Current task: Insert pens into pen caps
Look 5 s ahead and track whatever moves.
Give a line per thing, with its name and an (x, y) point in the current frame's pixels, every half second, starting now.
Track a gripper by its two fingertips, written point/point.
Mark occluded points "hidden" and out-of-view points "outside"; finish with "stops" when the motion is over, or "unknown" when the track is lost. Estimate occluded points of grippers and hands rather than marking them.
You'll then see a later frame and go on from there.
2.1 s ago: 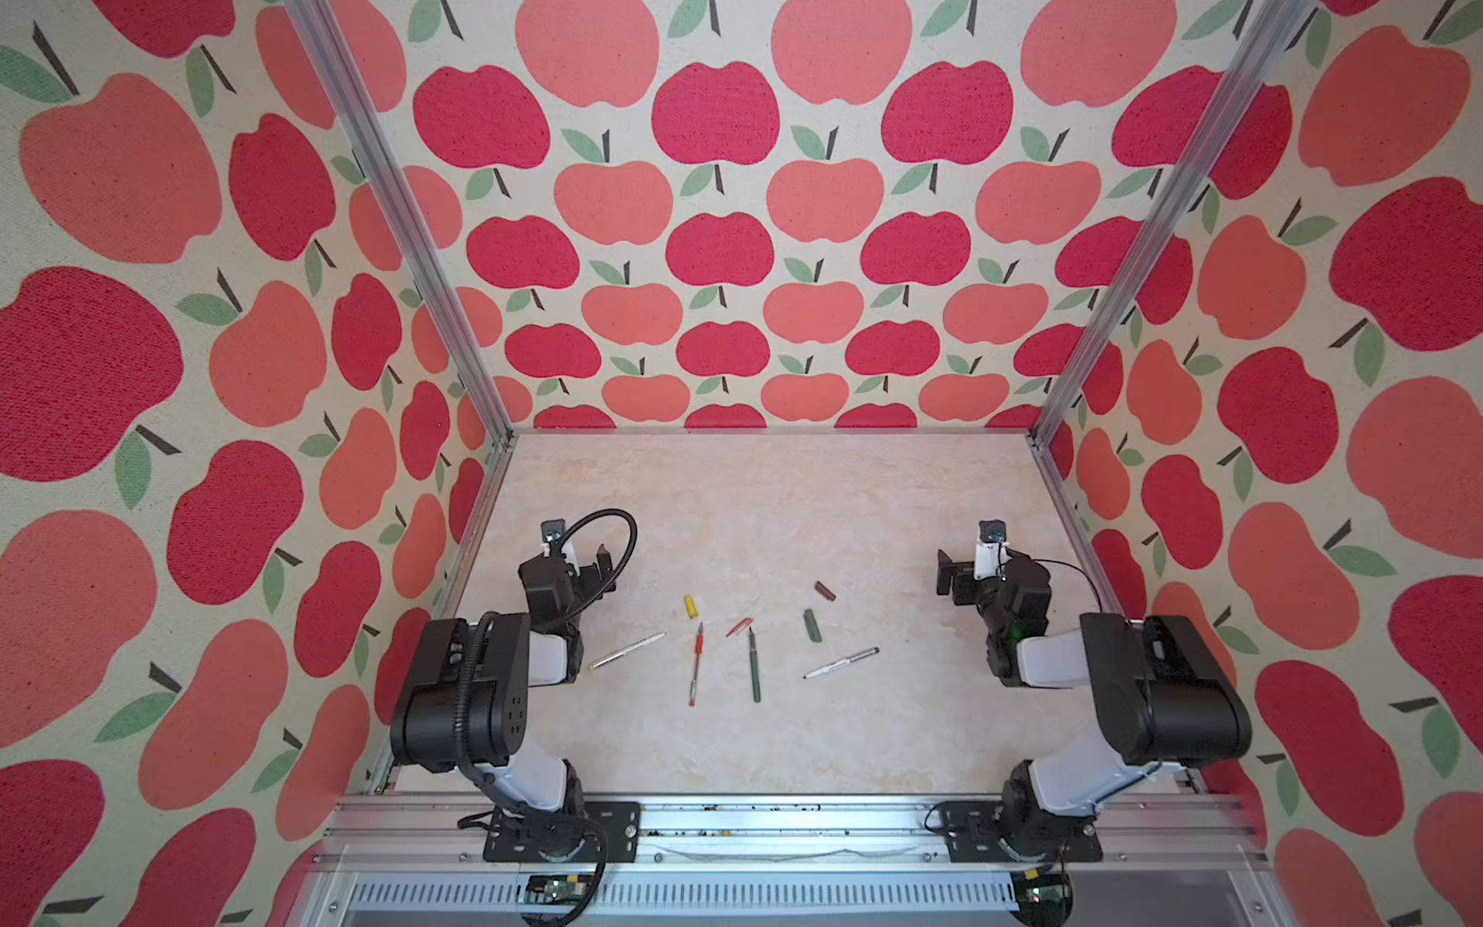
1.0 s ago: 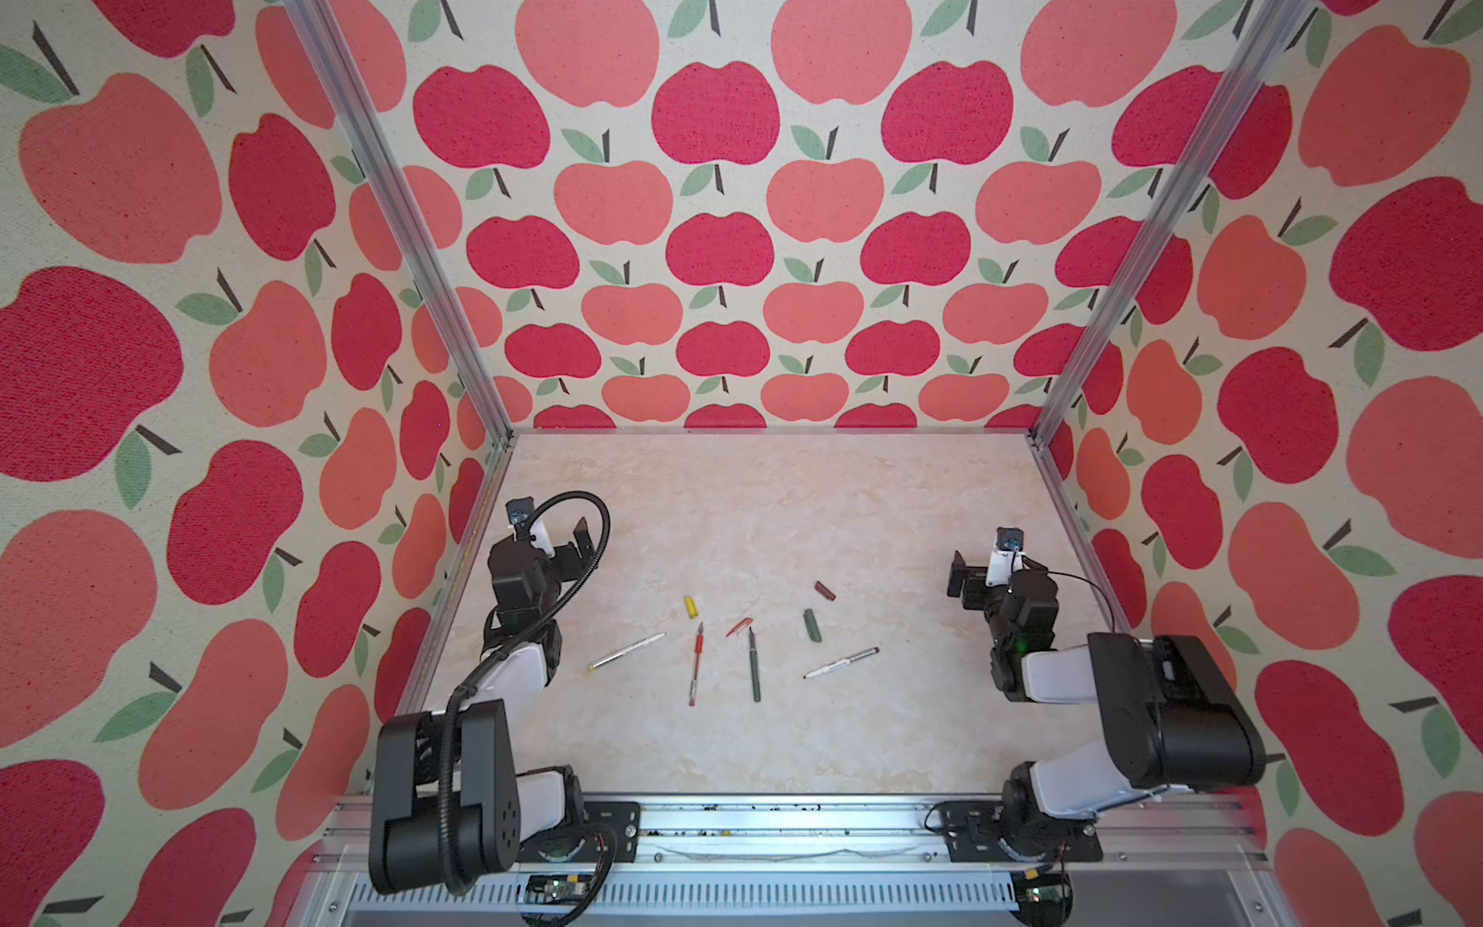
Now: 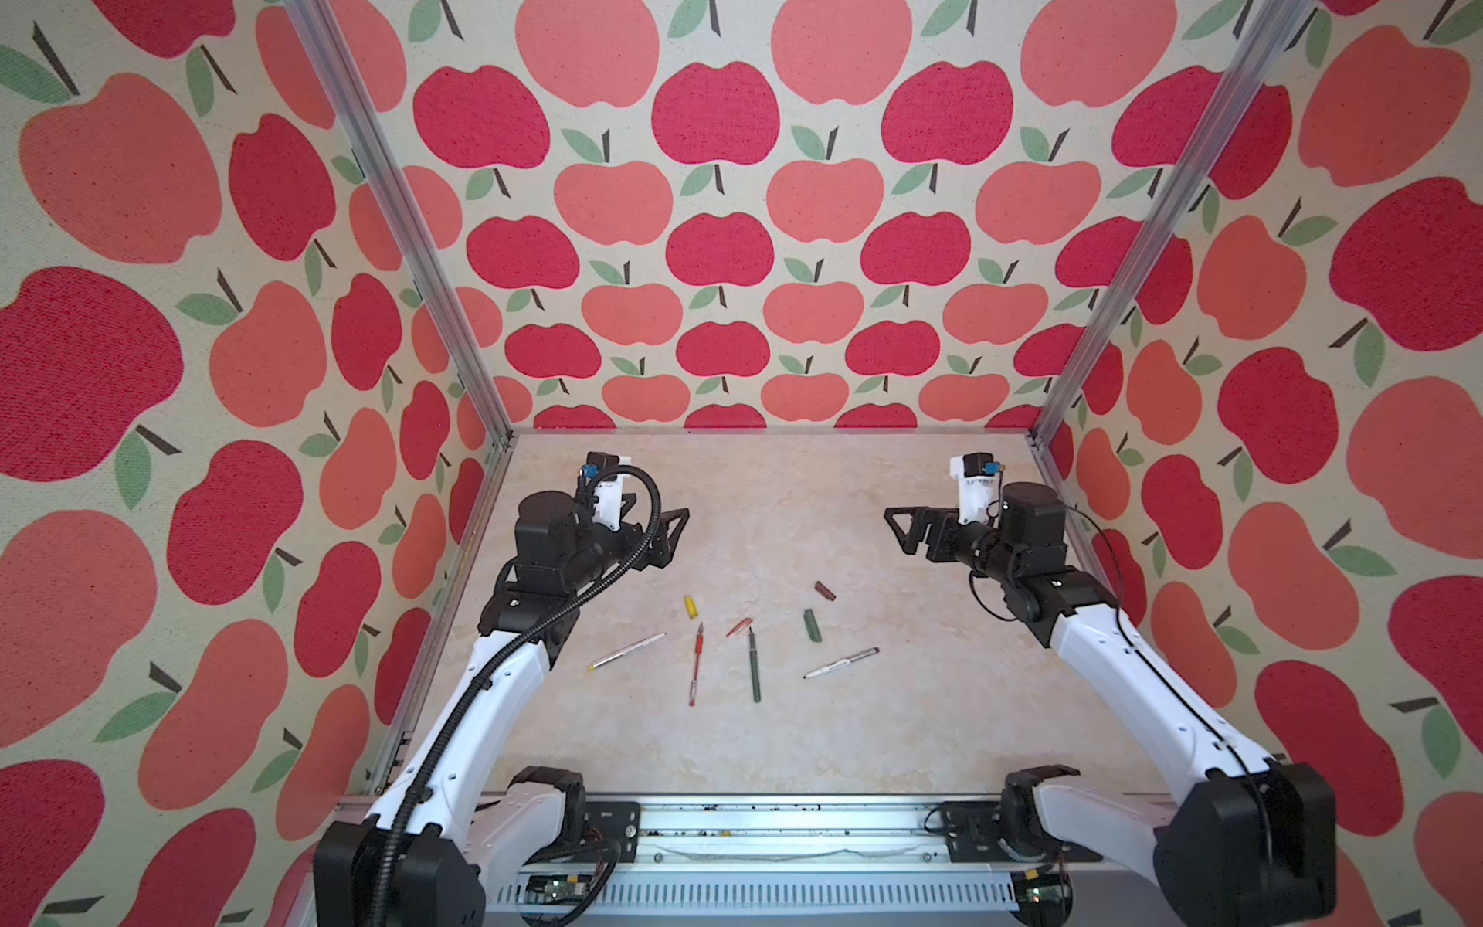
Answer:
green pen: (753, 665) (753, 665) hidden hidden (753, 665) (762, 641) (777, 604) (791, 568) (810, 553) (813, 550) (817, 543)
robot's left gripper: (637, 499)/(687, 513) (685, 548)/(735, 566) (723, 666)/(776, 679) (740, 683)/(785, 694) (740, 684)/(764, 688) (754, 680)/(759, 681) (759, 674)/(763, 676) (786, 585)/(789, 586) (810, 571)/(813, 572) stops
robot's right gripper: (889, 511)/(933, 511) (860, 551)/(901, 546) (863, 548)/(907, 544) (861, 549)/(906, 545) (861, 547)/(908, 543) (864, 543)/(913, 539) (868, 540)/(917, 539) (879, 512)/(901, 510) (828, 536)/(836, 531) (812, 539)/(815, 537) (813, 534)/(814, 533)

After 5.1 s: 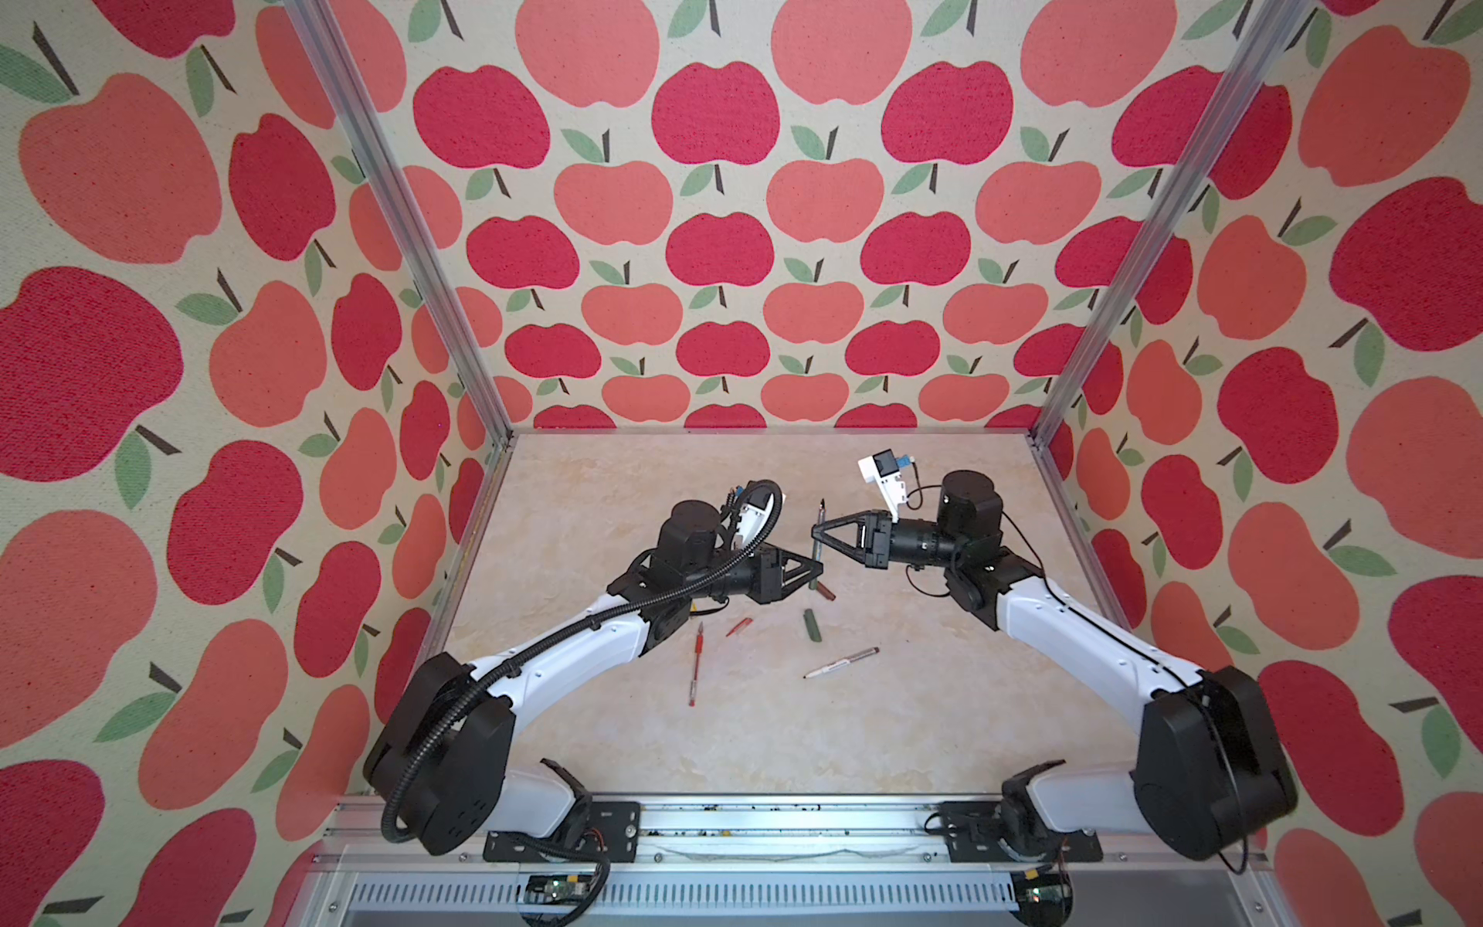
green pen: (818, 542) (818, 533) (818, 533) (799, 533) (759, 541) (735, 559) stops
robot's left gripper: (811, 564)/(822, 568) (819, 553)/(823, 556) (822, 551)/(824, 552) (812, 556)/(815, 557) (755, 550)/(759, 553) (737, 574)/(741, 576) stops
robot's right gripper: (813, 532)/(815, 531) (815, 522)/(816, 521) (813, 525)/(813, 524) (818, 532)/(825, 520) (846, 546)/(871, 543) (802, 617)/(842, 605) (751, 614)/(790, 618) (753, 627)/(792, 634) (760, 628)/(799, 635) (769, 621)/(809, 628) (780, 624)/(820, 631)

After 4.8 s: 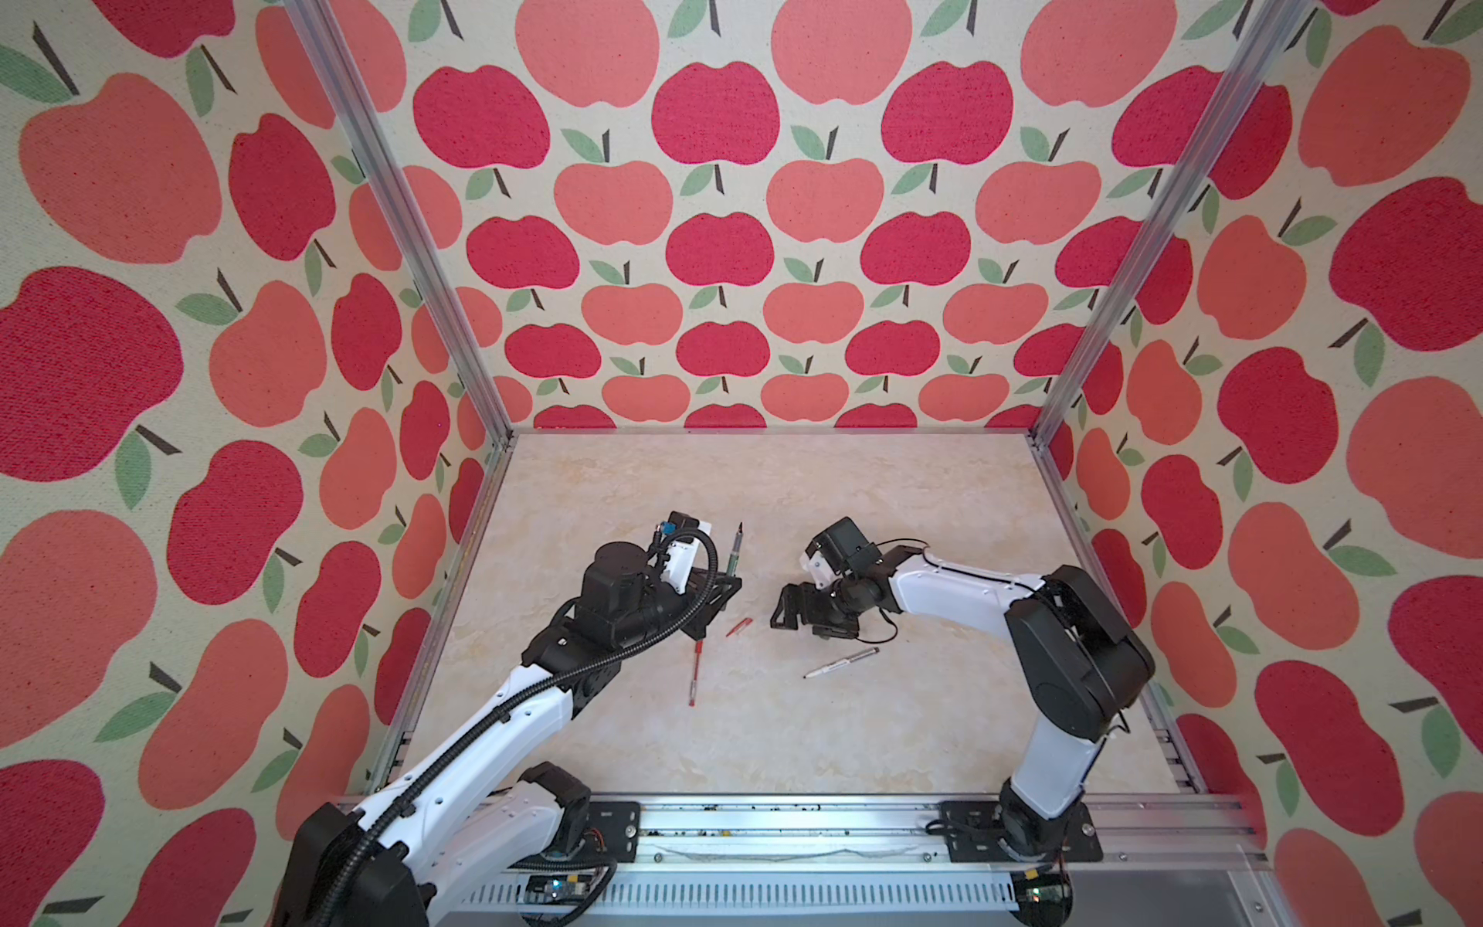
green pen: (732, 565) (734, 561) (736, 557) (737, 556) (737, 556) (737, 555) (737, 554) (740, 553) (759, 559) (788, 570) (806, 570)
green pen cap: hidden hidden (832, 612) (830, 610) (833, 611) (837, 612) (839, 612) (845, 614) (859, 591) (859, 543) (846, 516)
robot's left gripper: (734, 579)/(739, 582) (736, 578)/(740, 580) (737, 572)/(741, 575) (737, 572)/(741, 575) (737, 570)/(741, 572) (739, 571)/(743, 573) (740, 569)/(744, 571) (740, 568)/(744, 571) (754, 574)/(759, 576) (797, 585)/(800, 588) (818, 586)/(820, 588)
robot's right gripper: (774, 619)/(814, 626) (793, 624)/(835, 631) (803, 603)/(842, 608) (817, 607)/(843, 606) (822, 599)/(839, 598) (828, 598)/(839, 596) (832, 602)/(847, 599) (833, 601)/(841, 600) (860, 580)/(867, 580) (862, 516)/(867, 519) (850, 488)/(853, 491)

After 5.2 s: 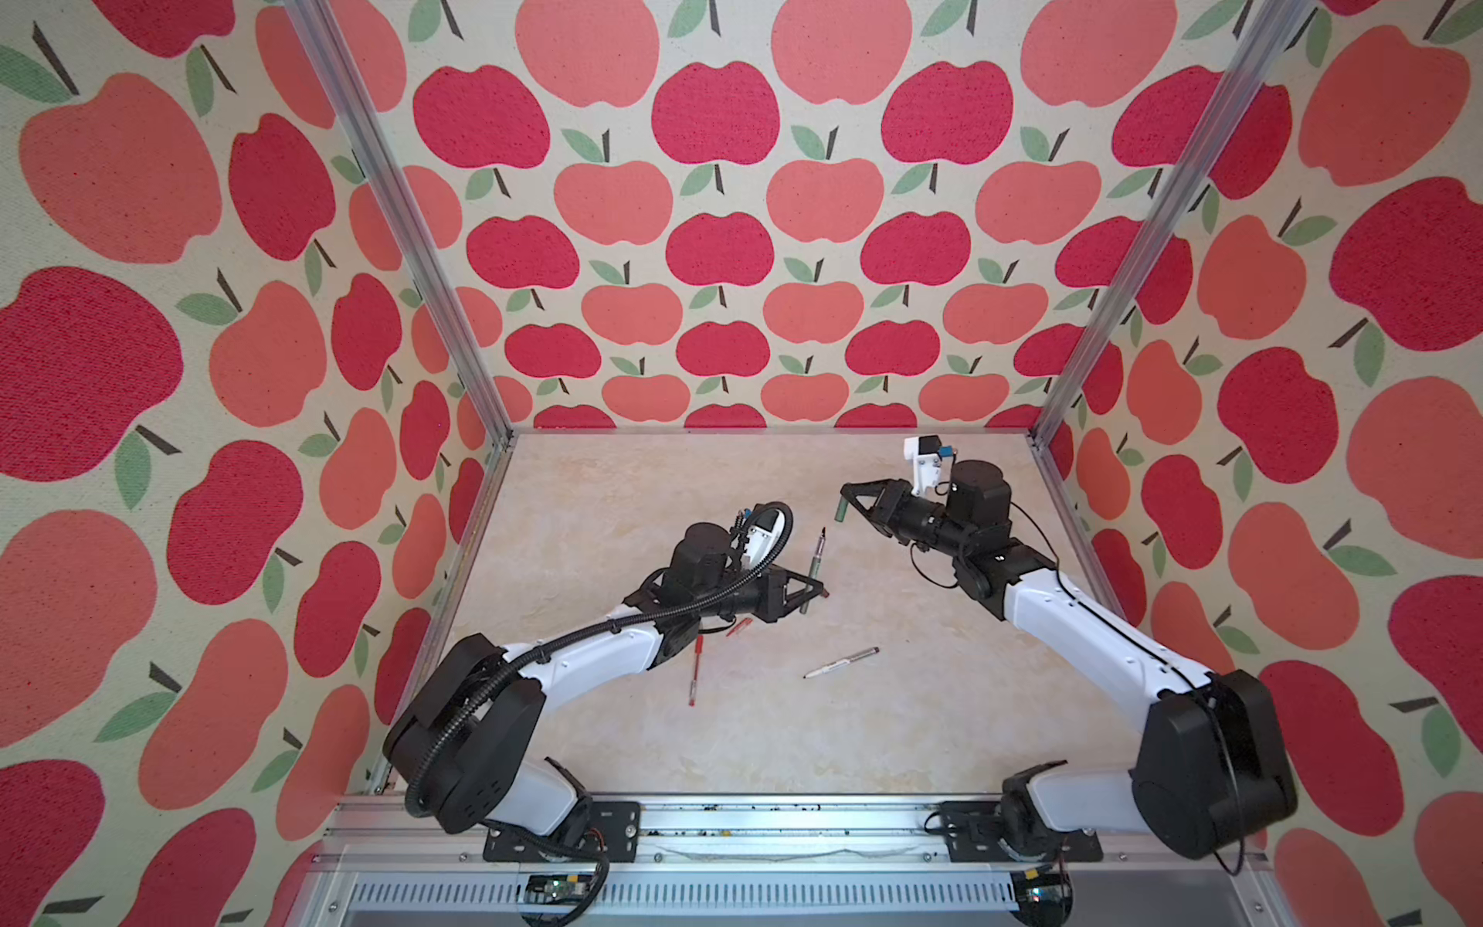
robot's right gripper: (845, 488)/(848, 491) (838, 481)/(841, 484) (830, 485)/(834, 488) (830, 487)/(833, 490) (829, 489)/(832, 491) (828, 493)/(830, 495) (825, 494)/(828, 495) (829, 489)/(832, 491) (827, 491)/(830, 492) (826, 501)/(829, 503) (821, 507)/(823, 509)

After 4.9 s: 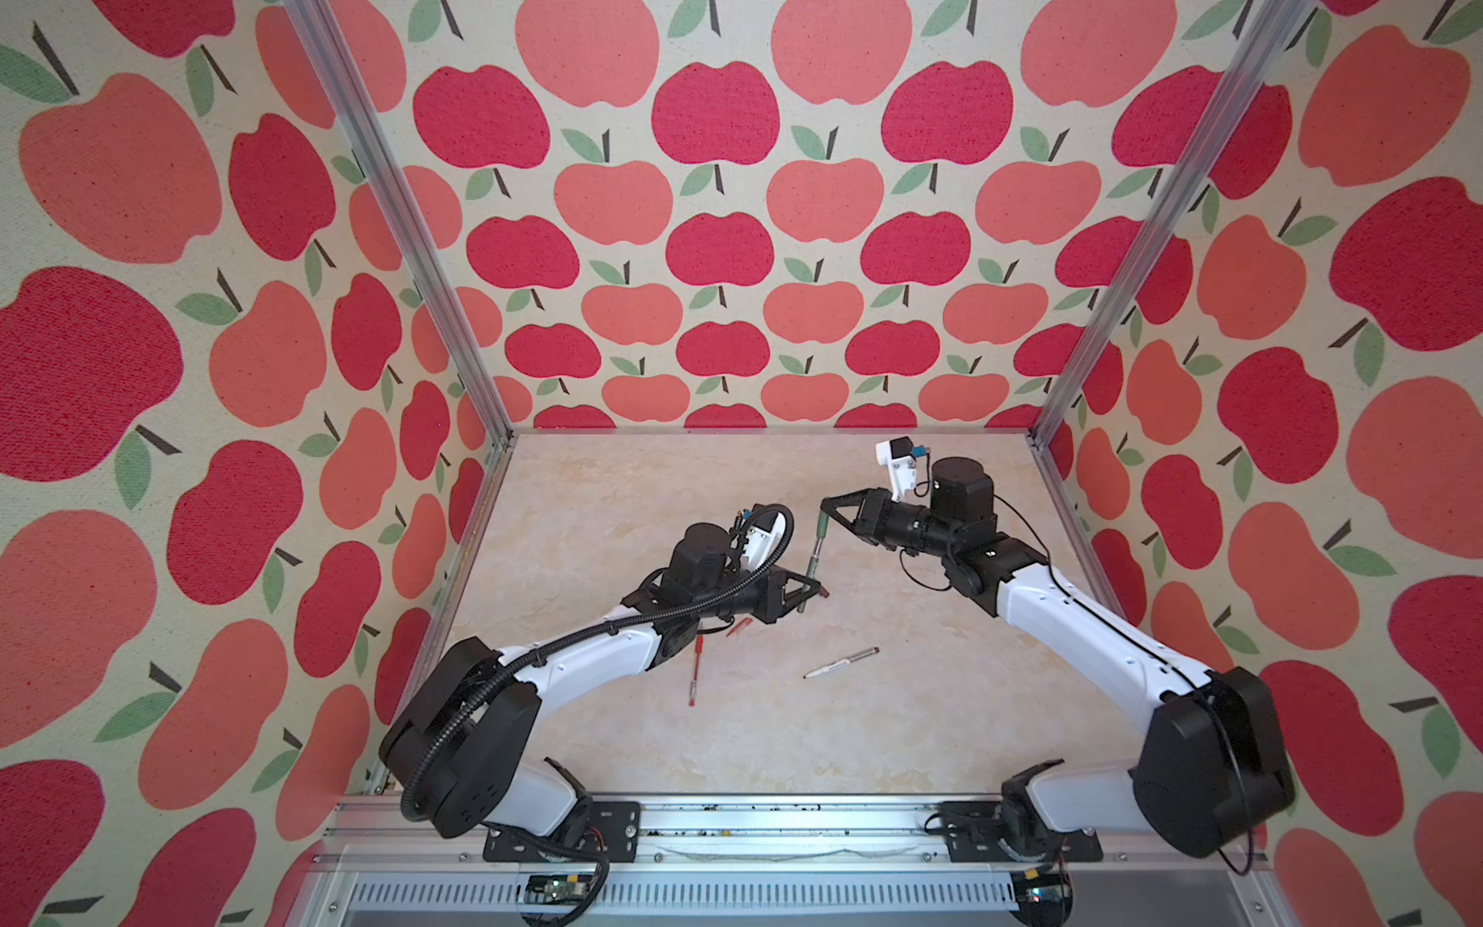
green pen: (813, 565) (805, 565) (796, 565) (790, 567) (788, 568) (789, 568) (790, 565) (789, 554) (790, 548) (797, 556) (788, 539)
green pen cap: (823, 519) (813, 528) (805, 533) (800, 537) (797, 540) (799, 540) (801, 537) (800, 526) (806, 517) (814, 526) (800, 510)
robot's left gripper: (815, 585)/(818, 586) (813, 582)/(816, 584) (804, 580)/(808, 581) (790, 576)/(794, 578) (788, 580)/(792, 582) (789, 577)/(792, 579) (793, 575)/(796, 577) (792, 568)/(795, 570) (793, 548)/(796, 551) (802, 568)/(805, 573) (787, 533)/(792, 536)
robot's right gripper: (824, 504)/(827, 505) (820, 517)/(823, 518) (810, 522)/(813, 523) (800, 524)/(803, 524) (797, 529)/(800, 530) (798, 528)/(802, 529) (802, 528)/(806, 529) (797, 518)/(801, 518) (797, 538)/(810, 540) (842, 510)/(859, 516) (870, 514)/(892, 523)

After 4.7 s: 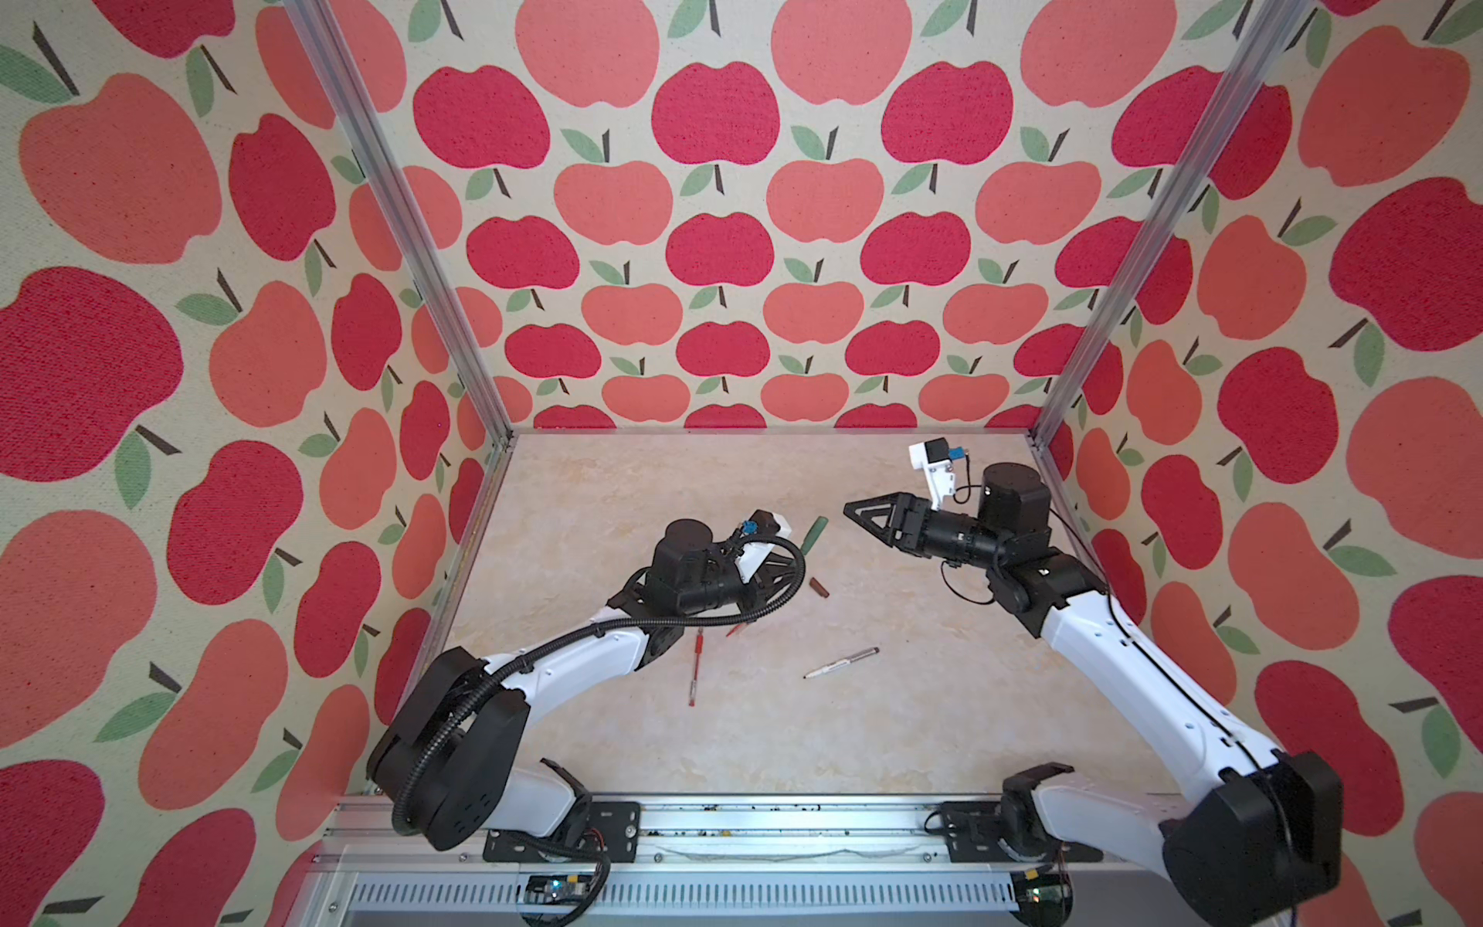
green pen: (799, 559) (783, 529) (771, 546) (765, 569) stops
green pen cap: (816, 531) (792, 500) hidden hidden hidden (767, 549) stops
red pen: (695, 663) (695, 663) (695, 663) (695, 663) (695, 663) (695, 663) (695, 663) (695, 663) (697, 663) (714, 628) (740, 577)
robot's left gripper: (799, 565)/(802, 570) (783, 527)/(788, 529) (767, 570)/(772, 571) (763, 581)/(768, 582) (754, 579)/(774, 581) (704, 518)/(743, 522) (658, 635)/(693, 631) (682, 686)/(708, 687) (697, 675)/(699, 675) (709, 666)/(711, 666) (743, 590)/(745, 590)
robot's right gripper: (847, 509)/(862, 516) (875, 529)/(901, 539) (881, 552)/(912, 561) (884, 555)/(916, 562) (886, 557)/(919, 564) (893, 543)/(927, 550) (836, 580)/(874, 581) (810, 571)/(848, 566) (811, 564)/(849, 561) (807, 553)/(848, 553) (782, 553)/(805, 557)

